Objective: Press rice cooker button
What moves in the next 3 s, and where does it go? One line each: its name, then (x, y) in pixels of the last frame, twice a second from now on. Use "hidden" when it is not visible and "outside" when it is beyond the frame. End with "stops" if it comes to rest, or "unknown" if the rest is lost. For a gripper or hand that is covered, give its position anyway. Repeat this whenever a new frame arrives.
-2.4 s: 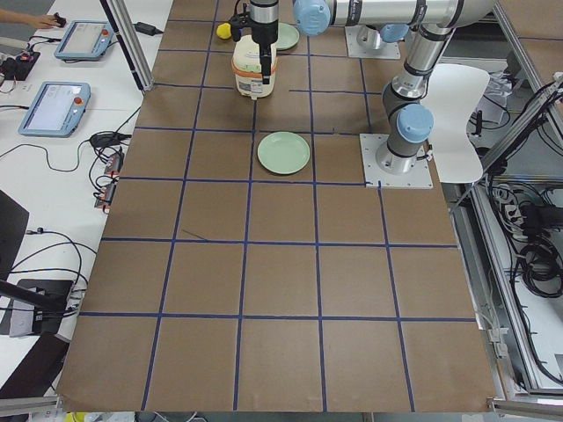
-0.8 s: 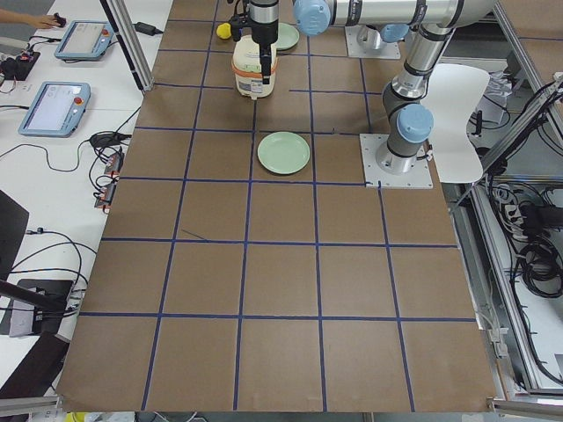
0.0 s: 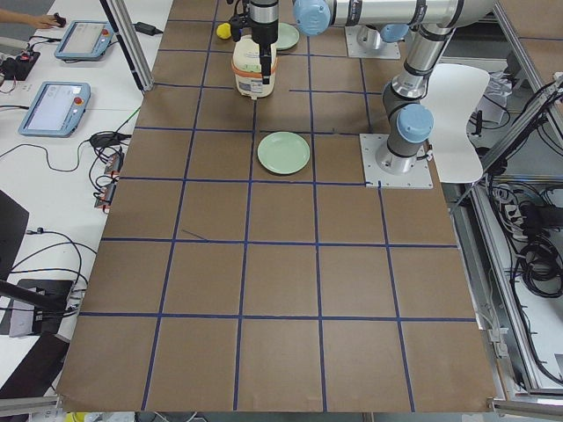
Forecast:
white rice cooker lid: (253, 52) (250, 50) (247, 47) stops

